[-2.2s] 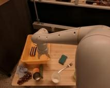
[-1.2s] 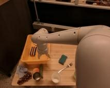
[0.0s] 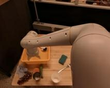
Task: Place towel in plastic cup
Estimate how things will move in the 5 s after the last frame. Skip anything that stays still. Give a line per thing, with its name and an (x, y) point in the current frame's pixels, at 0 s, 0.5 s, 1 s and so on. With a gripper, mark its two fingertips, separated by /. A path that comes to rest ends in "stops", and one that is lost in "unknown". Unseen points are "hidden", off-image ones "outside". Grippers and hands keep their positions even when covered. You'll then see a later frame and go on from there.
robot's right gripper: (28, 59)/(39, 57) (24, 60)/(35, 58) (20, 60)/(32, 57) (13, 62)/(25, 58) (16, 67)/(28, 63) (14, 72)/(26, 68) (13, 73)/(24, 68) (13, 73)/(24, 68) (14, 74)/(24, 69) (15, 74)/(24, 70) (19, 72)/(21, 71)

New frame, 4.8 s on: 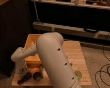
blue-grey towel: (22, 70) (21, 70) (19, 64) (28, 56) (36, 56) (36, 56) (44, 55) (53, 58) (53, 59) (56, 59) (58, 59)
robot's right gripper: (18, 73)/(23, 71) (19, 70)/(20, 70) (16, 63)/(17, 63) (25, 54)/(26, 54) (34, 54)/(35, 54) (34, 54)/(35, 54) (43, 53)/(43, 53) (53, 55)/(54, 56) (53, 56)/(54, 56) (53, 56)/(54, 56) (56, 57)/(57, 57)

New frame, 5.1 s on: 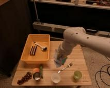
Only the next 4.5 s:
blue-grey towel: (58, 59) (68, 60) (75, 65) (79, 67) (80, 70) (80, 72) (79, 74) (78, 75) (77, 75) (76, 75)
robot's right gripper: (58, 57)/(59, 57) (69, 59)/(69, 59) (76, 63)/(77, 64) (80, 66)/(81, 66) (81, 68)/(82, 69) (80, 71)/(81, 71) (80, 72)/(81, 73) (76, 70)/(84, 75) (73, 68)/(86, 76) (73, 68)/(86, 75)

